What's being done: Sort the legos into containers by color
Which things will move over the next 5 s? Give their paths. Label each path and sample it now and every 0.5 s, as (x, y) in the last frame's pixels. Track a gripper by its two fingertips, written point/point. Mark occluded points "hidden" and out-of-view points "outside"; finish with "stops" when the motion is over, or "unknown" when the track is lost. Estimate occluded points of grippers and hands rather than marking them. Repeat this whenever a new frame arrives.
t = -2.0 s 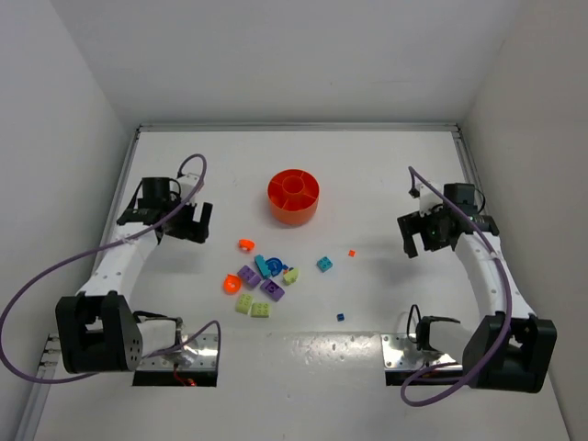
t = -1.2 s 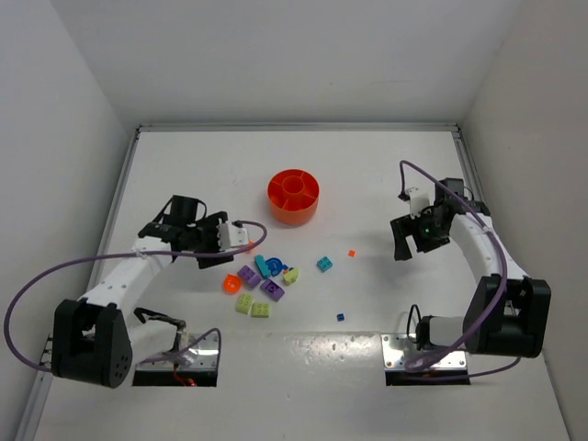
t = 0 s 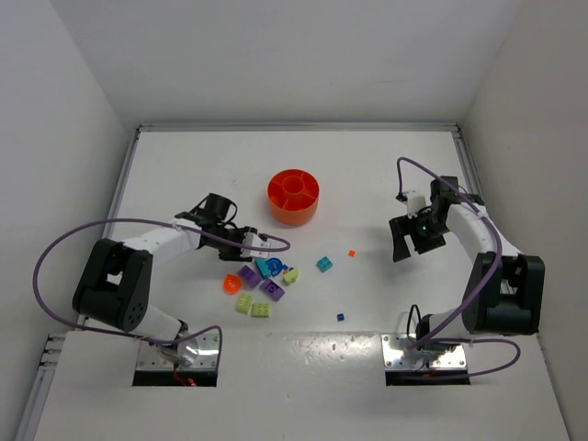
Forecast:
robot's left gripper: (249, 246)/(247, 258) (247, 249)/(247, 251) (257, 216)/(257, 216) (282, 190)/(282, 190) (298, 192)/(298, 192) (298, 180)/(298, 180) (291, 176)/(299, 186) (242, 194)/(245, 207) (213, 279)/(209, 289) (230, 266)/(226, 276) (230, 270)/(227, 279)
robot's right gripper: (394, 259)/(417, 252) (394, 258)/(417, 251) (394, 256)/(415, 249) (392, 254)/(413, 248) (389, 251)/(410, 246) stops

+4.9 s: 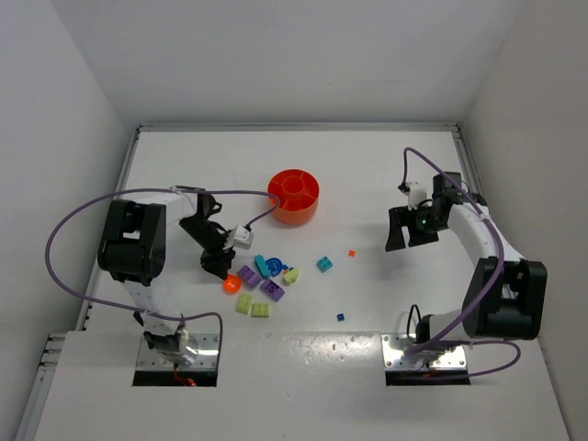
round orange lego: (231, 284) (234, 284) (235, 284) (236, 286) (233, 286) (234, 288) (234, 289) (234, 289) (234, 289) (232, 285) (229, 243)
robot's left gripper: (230, 269)/(227, 279) (231, 272)/(228, 282) (234, 275)/(230, 283) (236, 275)/(233, 282) (234, 280)/(234, 281) (233, 265)/(228, 280) (225, 279)/(223, 289) (225, 286)/(226, 294) (228, 285)/(231, 289) (231, 286)/(231, 286) (225, 236)/(225, 237)

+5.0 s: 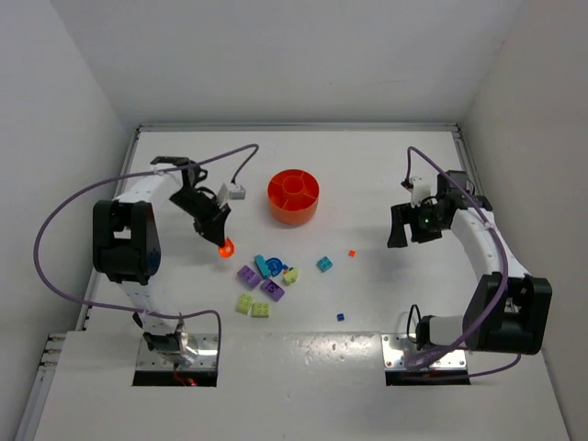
round orange lego: (226, 247) (267, 187) (285, 177) hidden hidden hidden hidden hidden hidden hidden hidden
robot's left gripper: (225, 246)/(225, 247) (257, 184)/(257, 184) (283, 173)/(283, 173) (288, 173)/(295, 181) (279, 156)/(301, 173) (205, 152)/(234, 168) (176, 187)/(208, 196) (180, 193)/(209, 202) stops
robot's right gripper: (388, 245)/(410, 240) (392, 244)/(420, 236) (394, 243)/(423, 235) (394, 243)/(423, 235) (401, 231)/(430, 217) (391, 206)/(403, 200) (368, 227)/(381, 211) (355, 256)/(362, 240) (348, 261)/(357, 245) (348, 262)/(355, 248) (349, 262)/(353, 252)

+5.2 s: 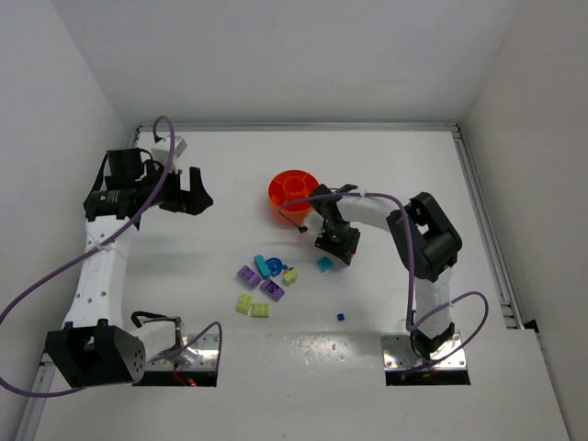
robot's left gripper: (184, 193)/(212, 200) (184, 193)/(212, 200) (183, 193)/(211, 200) (183, 193)/(211, 201) (183, 194)/(211, 201) (183, 193)/(211, 200) (183, 193)/(211, 200) (183, 199)/(211, 206) (178, 206)/(207, 212) stops
robot's right gripper: (349, 262)/(353, 252) (349, 261)/(351, 256) (346, 258)/(348, 254) (312, 209)/(314, 206) (292, 189)/(294, 187) (289, 185)/(293, 181) (291, 188)/(298, 181) (338, 243)/(344, 233) (331, 261)/(342, 250) (327, 266)/(340, 256) (320, 268)/(334, 256)

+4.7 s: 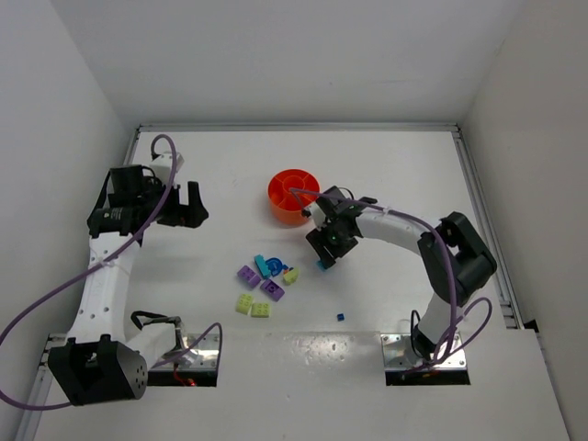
square teal lego: (324, 264) (325, 264) hidden hidden hidden hidden (314, 183) (312, 189) (312, 196) stops
robot's left gripper: (177, 208)/(207, 213) (178, 207)/(208, 212) (178, 207)/(208, 212) (178, 206)/(208, 210) (181, 204)/(209, 209) (183, 204)/(211, 209) (183, 203)/(211, 209) (183, 204)/(211, 209) (183, 205)/(211, 210) (177, 204)/(206, 206) (163, 205)/(195, 202)
robot's right gripper: (325, 266)/(338, 255) (321, 270)/(333, 259) (323, 252)/(329, 246) (303, 189)/(311, 183) (311, 186)/(318, 181) (314, 188)/(320, 183) (316, 186)/(319, 179) (316, 189)/(319, 183) (312, 190)/(318, 178) (303, 213)/(310, 199) (259, 253)/(267, 244)

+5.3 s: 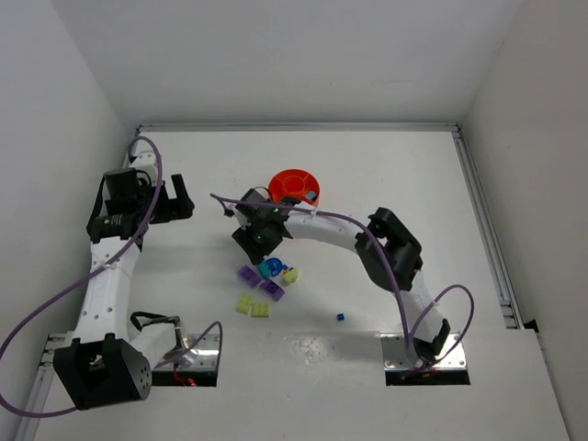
long teal lego: (262, 266) (270, 242) (278, 216) hidden (324, 173) (316, 178) (311, 184) stops
blue arch lego: (274, 266) (280, 261) (286, 255) (286, 255) (286, 255) (286, 255) (286, 255) (286, 255) (286, 255) (286, 255) hidden
robot's left gripper: (161, 207)/(192, 204) (159, 208)/(191, 204) (157, 204)/(189, 200) (152, 197)/(185, 192) (147, 198)/(181, 192) (149, 202)/(182, 197) (151, 206)/(184, 200) (170, 201)/(200, 205) (182, 206)/(210, 213) stops
robot's right gripper: (255, 261)/(265, 251) (262, 263)/(266, 259) (277, 191)/(283, 186) (325, 163)/(332, 162) (321, 164)/(328, 164) (313, 171)/(320, 172) (300, 172)/(326, 174) (315, 215)/(324, 198) (300, 277)/(302, 255) (286, 269)/(287, 252) (292, 280)/(286, 263)

